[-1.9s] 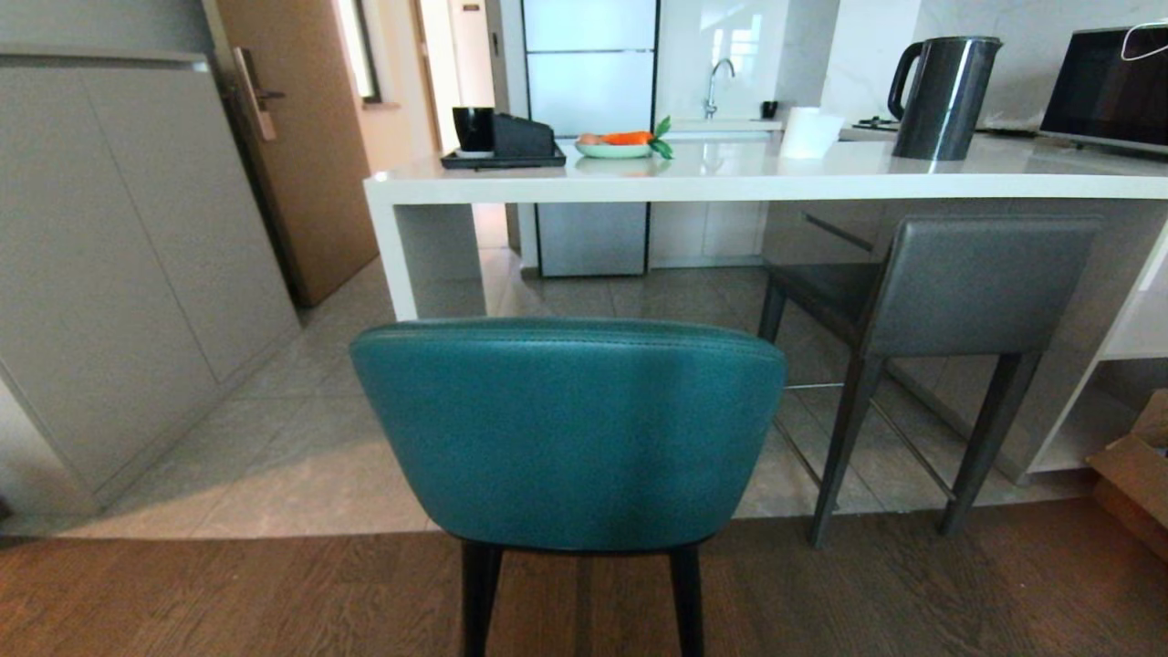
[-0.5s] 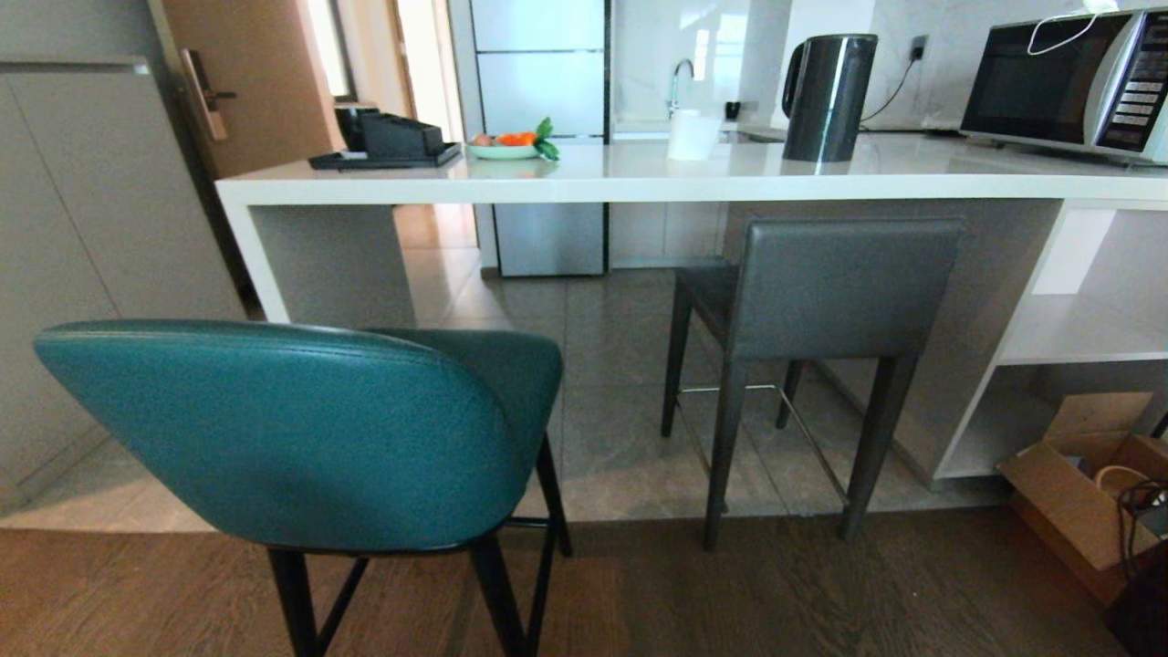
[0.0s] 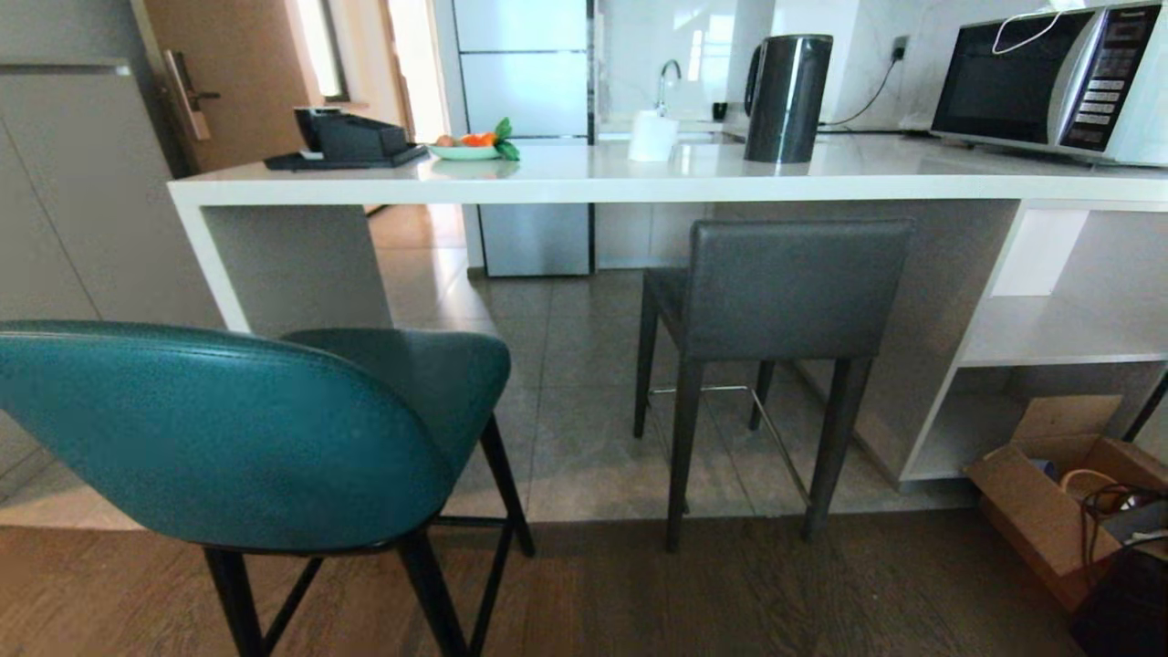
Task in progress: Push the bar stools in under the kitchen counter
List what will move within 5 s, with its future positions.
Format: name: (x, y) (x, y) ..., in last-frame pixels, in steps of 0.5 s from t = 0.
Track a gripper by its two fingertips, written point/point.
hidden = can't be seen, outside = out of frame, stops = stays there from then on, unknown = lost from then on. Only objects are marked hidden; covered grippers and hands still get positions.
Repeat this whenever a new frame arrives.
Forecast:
dark grey bar stool: (768, 343) (724, 343) (681, 345) (627, 346) (604, 349) (604, 366) (610, 395) (618, 434) (627, 479) (635, 512) (637, 522)

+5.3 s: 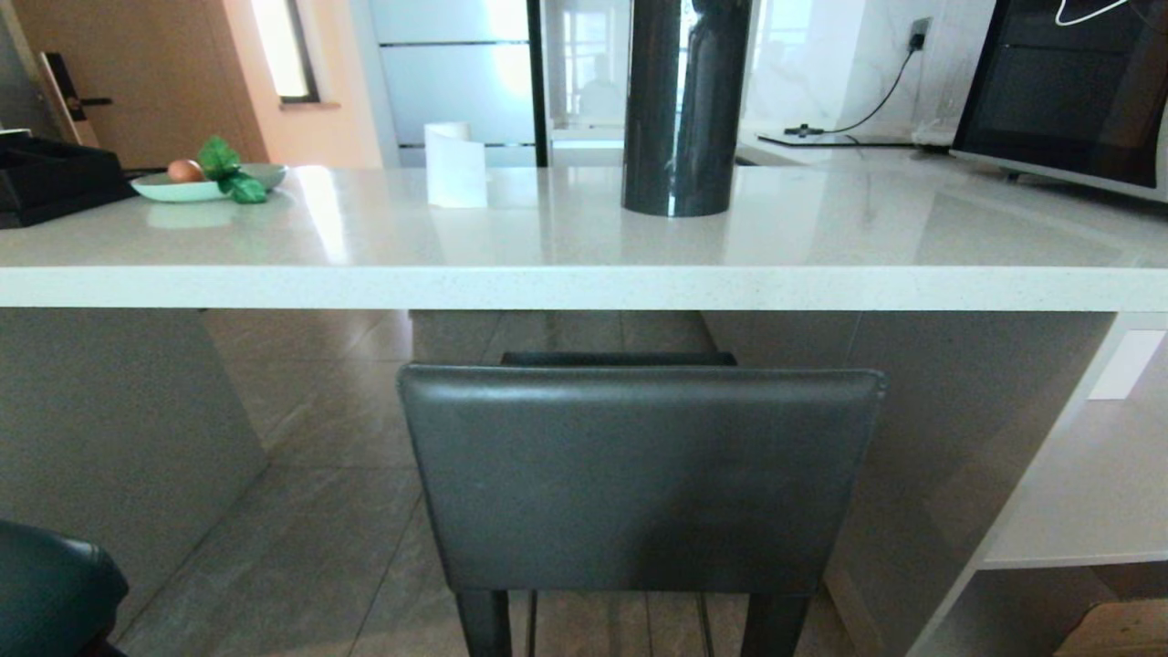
robot's left gripper: outside outside outside outside outside outside (139, 590)/outside (285, 491)/(321, 578) (330, 471)/(364, 520) (359, 463)/(387, 507) (396, 436)/(428, 473)
robot's right gripper: outside outside outside outside outside outside outside (1127, 593)/(1125, 589) (996, 511)/(995, 508) (939, 495)/(938, 492) (884, 456)/(884, 454)

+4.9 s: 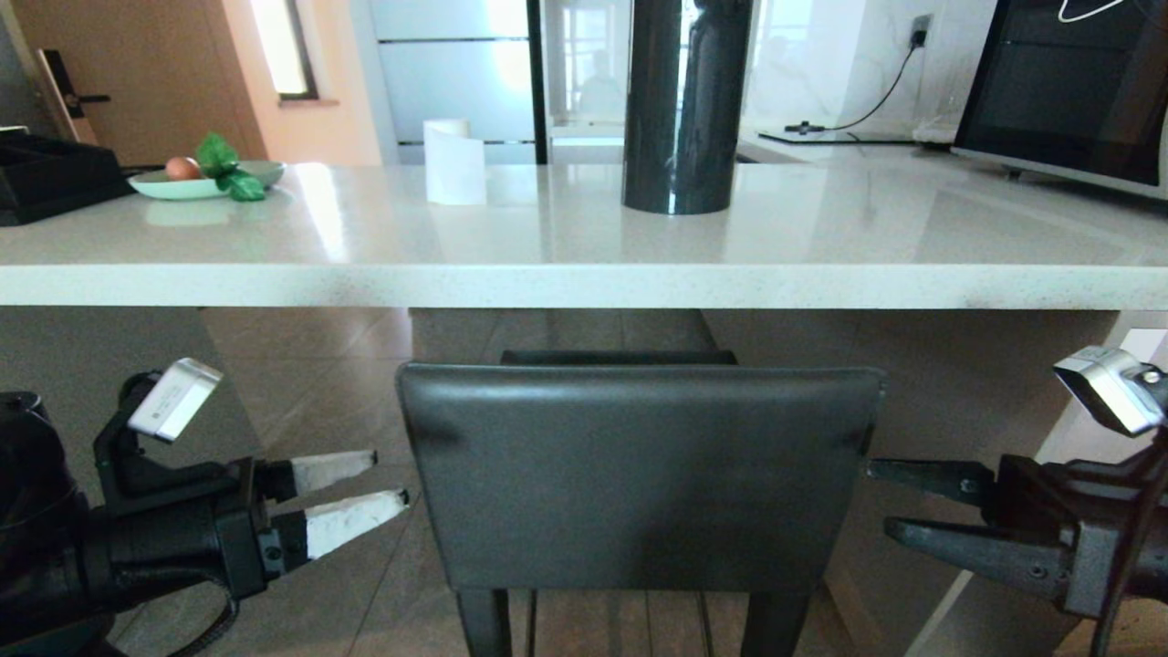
robot's left gripper: (390, 436)/(422, 473) (404, 451)/(433, 495) (416, 430)/(445, 466) (441, 437)/(467, 475) (449, 429)/(476, 464) (448, 421)/(472, 456) (473, 420)/(488, 467) (479, 426)/(499, 478) (475, 449)/(496, 503) (468, 445)/(495, 492) (468, 442)/(495, 488)
robot's right gripper: (892, 463)/(891, 461) (913, 459)/(912, 457) (888, 444)/(887, 442) (859, 462)/(858, 459) (824, 468)/(823, 465) (827, 432)/(826, 430) (803, 452)/(802, 450) (784, 460)/(783, 458) (791, 479)/(790, 476) stops

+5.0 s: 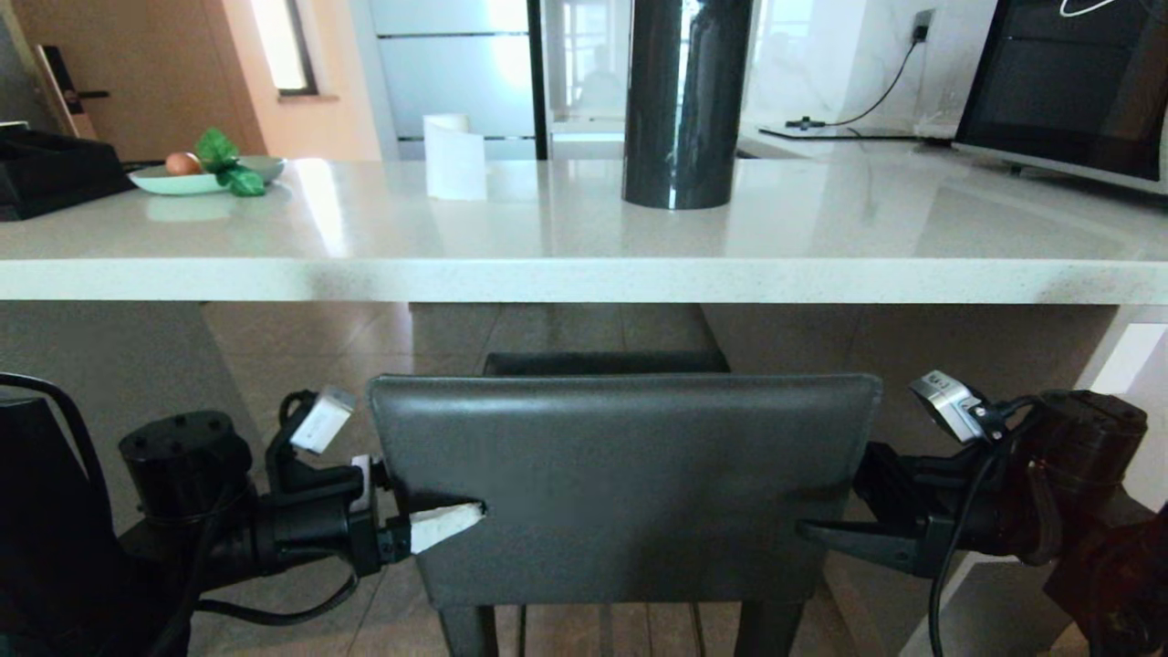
robot's left gripper: (468, 442)/(495, 488) (468, 441)/(495, 489) (468, 441)/(496, 490) (468, 441)/(496, 493) (468, 441)/(495, 493) (467, 442)/(495, 495) (455, 438)/(483, 489) (388, 435)/(423, 474) (326, 449)/(367, 493) (210, 443)/(265, 477) (98, 470)/outside
robot's right gripper: (793, 472)/(792, 470) (793, 475)/(792, 473) (793, 474)/(792, 472) (793, 475)/(792, 472) (793, 475)/(792, 472) (795, 477)/(793, 475) (799, 469)/(798, 466) (864, 429)/(864, 428) (965, 439)/(965, 437) (1086, 378)/(1087, 377) outside

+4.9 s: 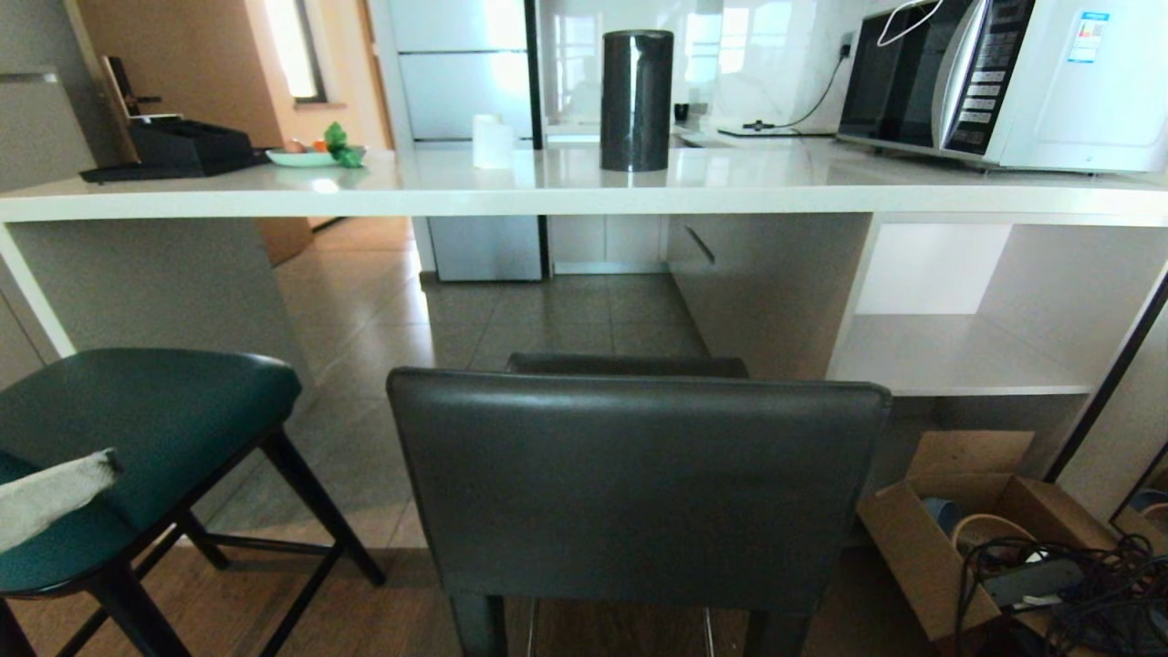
robot's left gripper: (146, 425)/(10, 519) outside outside outside outside outside outside outside stops

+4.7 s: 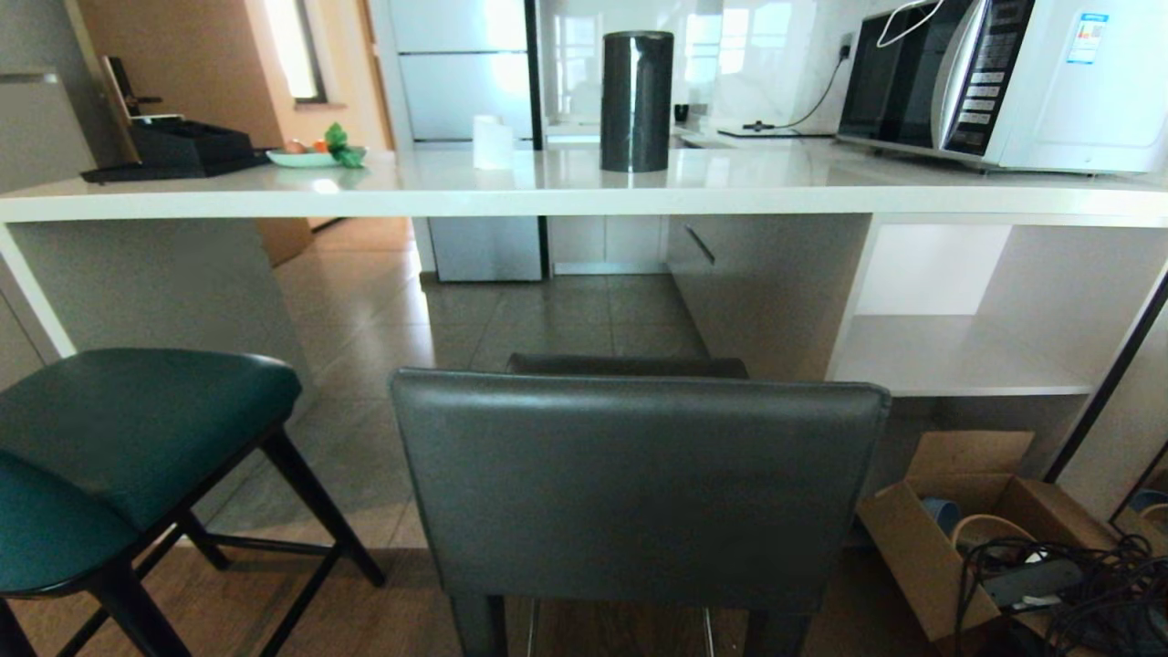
dark grey bar stool: (635, 529) (635, 529) (635, 529) (635, 529) (635, 529) (634, 524) (628, 503) (618, 480) (645, 480) (728, 480) (814, 479)

